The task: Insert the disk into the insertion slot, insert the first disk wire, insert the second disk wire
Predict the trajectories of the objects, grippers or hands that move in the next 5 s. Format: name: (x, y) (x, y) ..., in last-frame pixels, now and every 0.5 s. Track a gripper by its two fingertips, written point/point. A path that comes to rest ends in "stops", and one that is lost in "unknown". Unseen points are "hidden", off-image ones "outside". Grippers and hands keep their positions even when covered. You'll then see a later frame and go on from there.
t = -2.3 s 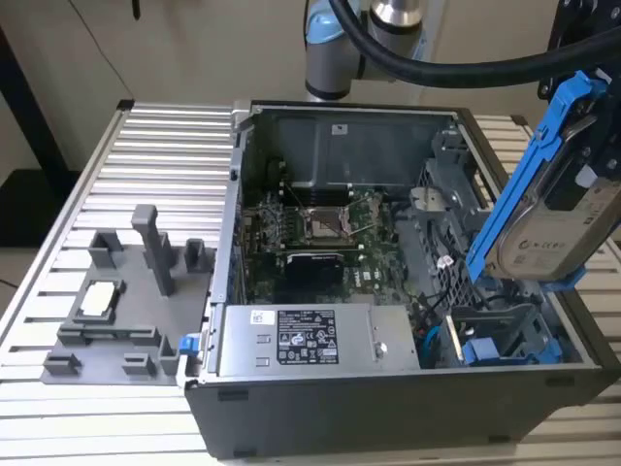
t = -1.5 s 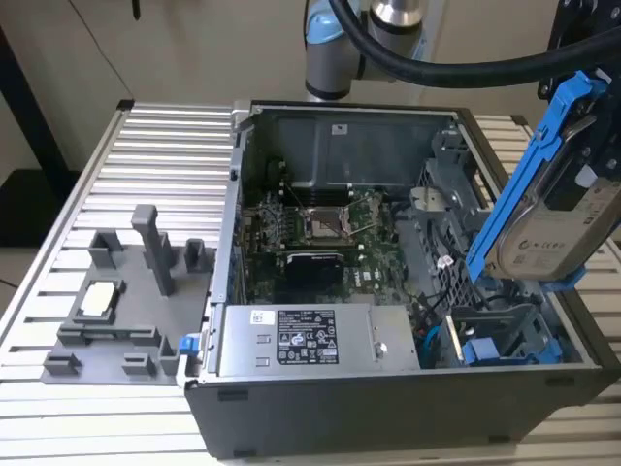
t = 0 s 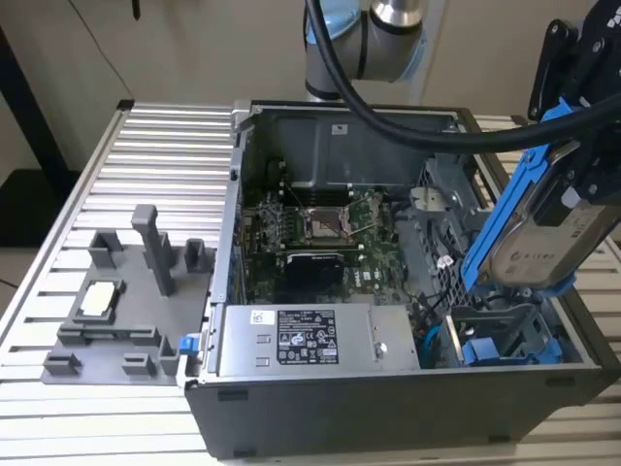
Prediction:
hard disk in blue caddy: (560, 210) (555, 217) (550, 225) (545, 234) (541, 242) (538, 249) (536, 254) (533, 259) (532, 263) (531, 267) (531, 270)
gripper: (517, 210)/(527, 227) (516, 215)/(525, 232) (512, 222)/(521, 239) (509, 228)/(518, 246) (506, 234)/(514, 251) (503, 238)/(511, 255) (500, 242)/(509, 260) (500, 247)/(508, 264) (501, 250)/(509, 267) (499, 253)/(507, 270) (500, 256)/(508, 272)

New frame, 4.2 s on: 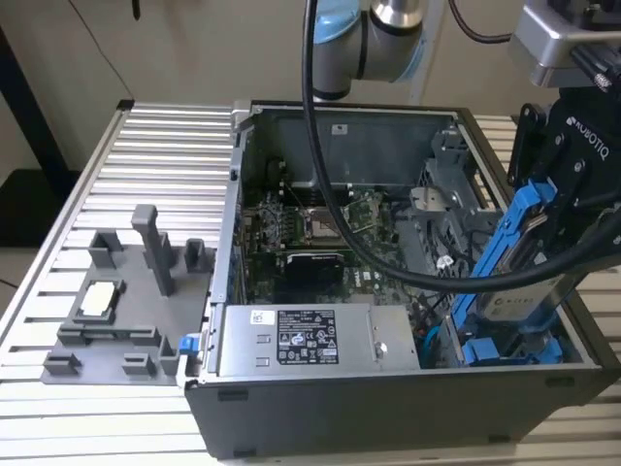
hard disk in blue caddy: (532, 265) (531, 268) (530, 271) (530, 275) (526, 282) (522, 289) (518, 296) (514, 303) stops
gripper: (500, 251)/(508, 268) (500, 254)/(508, 271) (500, 257)/(508, 274) (498, 261)/(506, 278) (494, 267)/(502, 283) (491, 272)/(498, 289) stops

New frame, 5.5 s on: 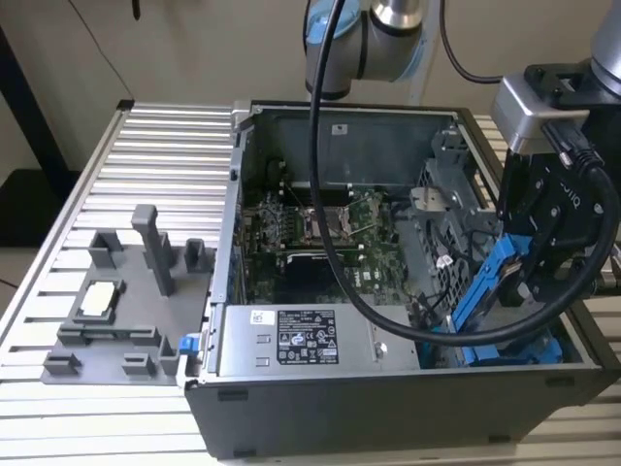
hard disk in blue caddy: (513, 302) (505, 317) (496, 332) (488, 347) (484, 353) stops
gripper: (488, 272)/(495, 290) (485, 266)/(494, 288) (489, 258)/(498, 280) (494, 249)/(504, 271) (494, 248)/(504, 270) (496, 247)/(506, 270) (505, 247)/(516, 269) (513, 246)/(526, 268) (515, 244)/(528, 266) stops

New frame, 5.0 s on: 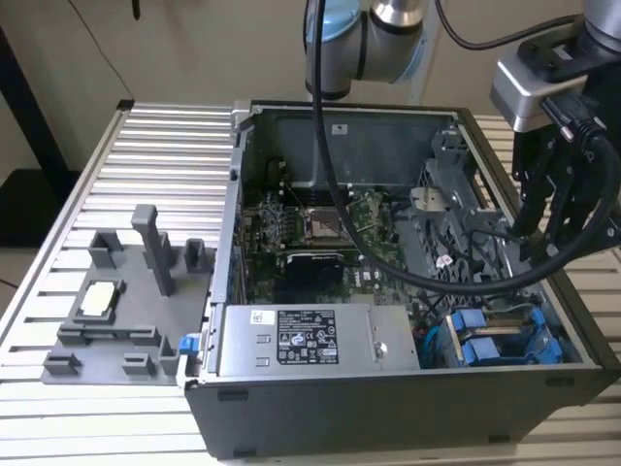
gripper: (516, 241)/(529, 262) (517, 240)/(530, 260) (517, 237)/(530, 258) (517, 240)/(531, 260) (516, 240)/(530, 260) (516, 240)/(529, 260) (519, 246)/(525, 255) (520, 247)/(524, 254) (517, 250)/(521, 256) (517, 253)/(521, 259) (518, 255)/(522, 261)

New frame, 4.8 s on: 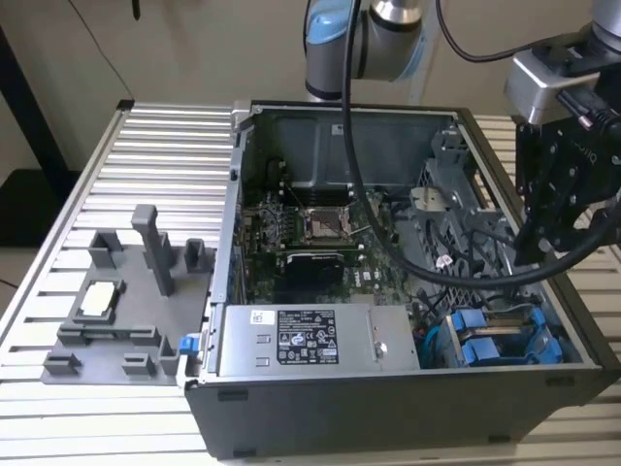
gripper: (517, 254)/(522, 260) (517, 258)/(521, 264) (517, 262)/(521, 269) (514, 267)/(518, 274) (511, 273)/(515, 279) (511, 275)/(514, 282) (510, 276)/(514, 283) (513, 279)/(517, 285) (513, 282)/(517, 288) (513, 285)/(516, 292) (512, 289)/(515, 296)

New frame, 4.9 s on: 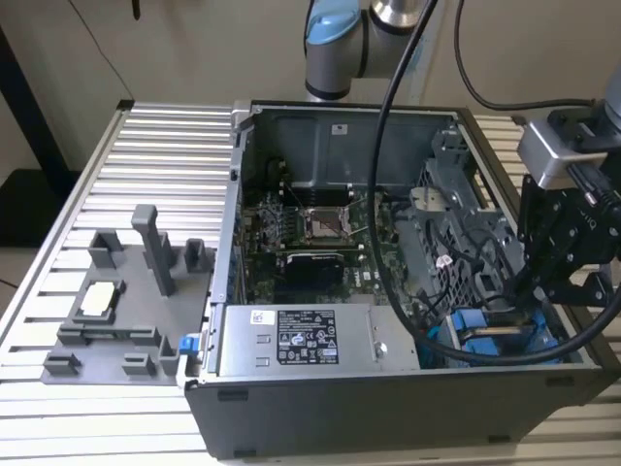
gripper: (512, 288)/(515, 295) (512, 292)/(516, 299) (510, 295)/(513, 301) (510, 295)/(513, 302) (510, 295)/(513, 301) (510, 295)/(512, 301) (510, 296)/(513, 302) (510, 296)/(513, 303) (509, 297)/(512, 304) stops

